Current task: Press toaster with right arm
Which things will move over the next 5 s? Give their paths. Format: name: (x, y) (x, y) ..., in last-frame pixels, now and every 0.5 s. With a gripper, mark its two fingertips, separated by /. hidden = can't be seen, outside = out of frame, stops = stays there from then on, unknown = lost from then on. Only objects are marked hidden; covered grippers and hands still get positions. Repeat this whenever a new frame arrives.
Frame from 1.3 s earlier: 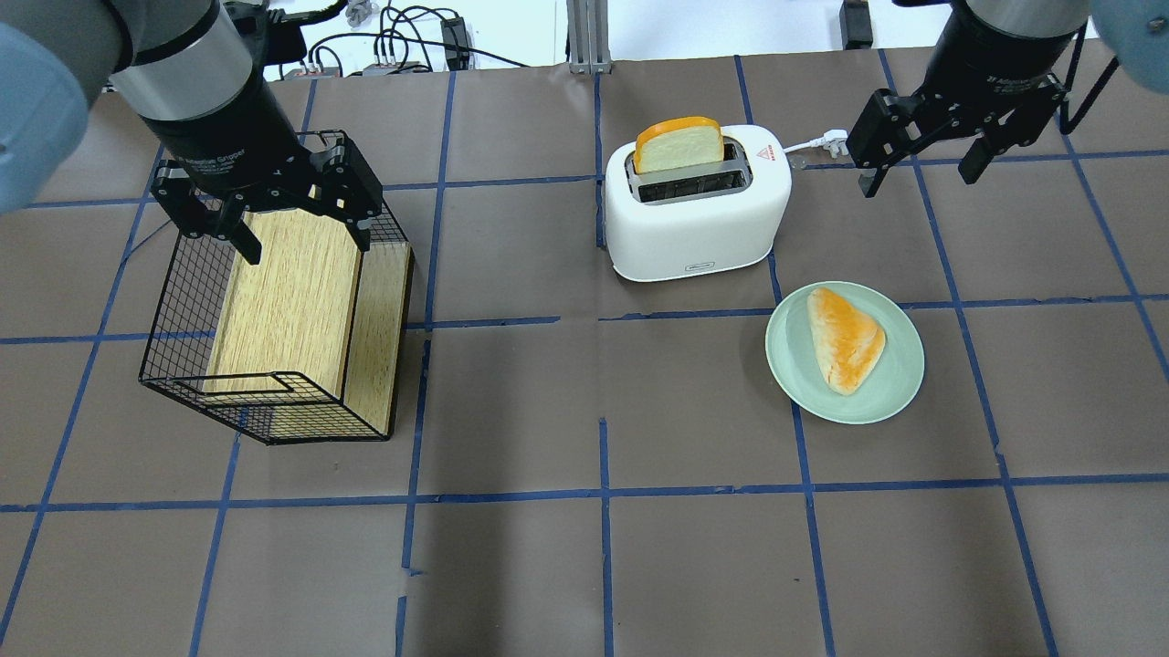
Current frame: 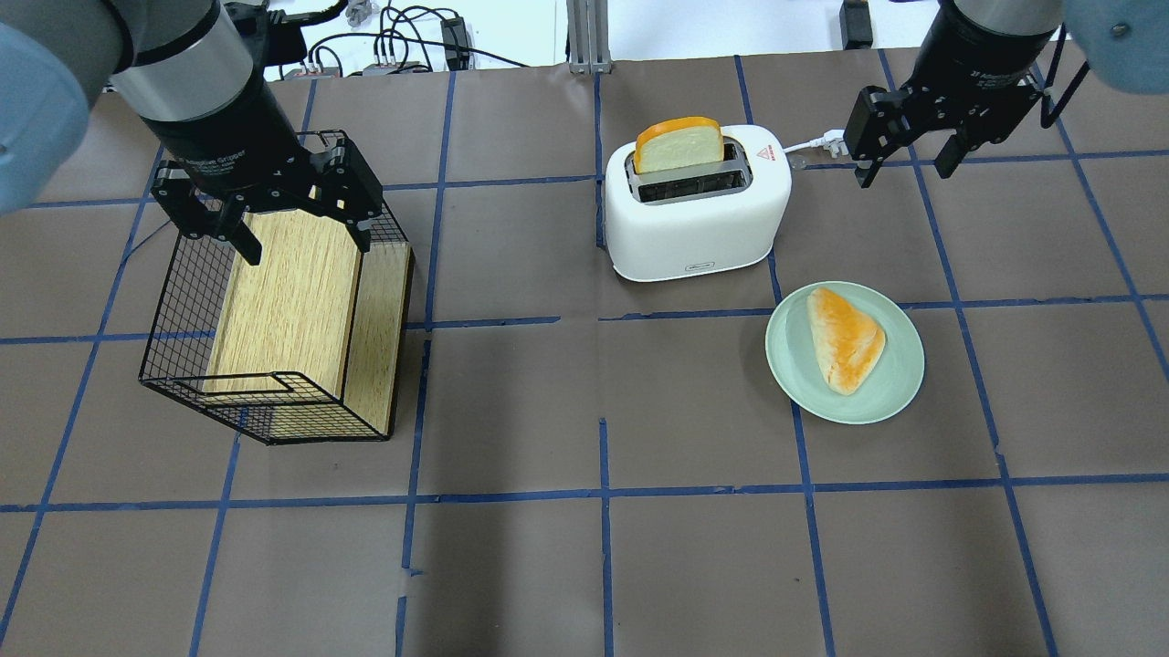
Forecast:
robot's right gripper: (861, 180)/(940, 171) (851, 162)/(869, 161) (867, 139)/(867, 139) (863, 118)/(863, 118) (866, 111)/(866, 111) (855, 121)/(855, 121) (818, 153)/(818, 153) (804, 165)/(804, 165) (802, 176)/(802, 176) (797, 189)/(798, 189) (792, 201)/(793, 201)

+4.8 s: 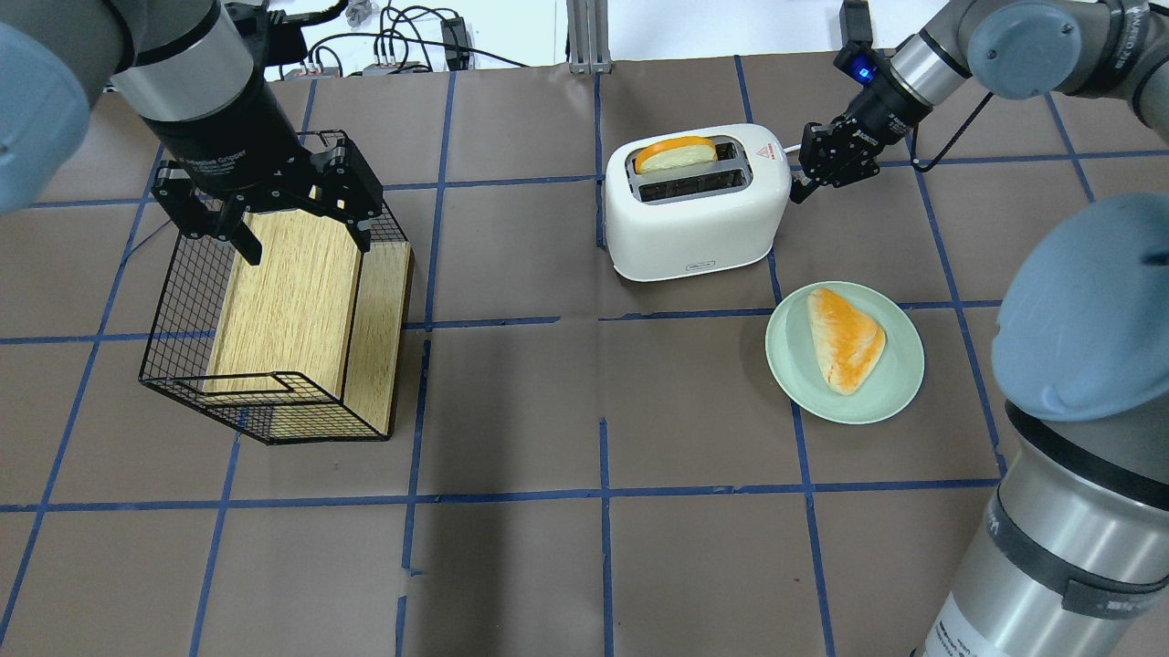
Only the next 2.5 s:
robot's right gripper: (794, 198)/(794, 198) (792, 201)/(792, 201) (828, 137)/(829, 138) (880, 87)/(920, 80) (876, 121)/(959, 102) (891, 194)/(986, 176)

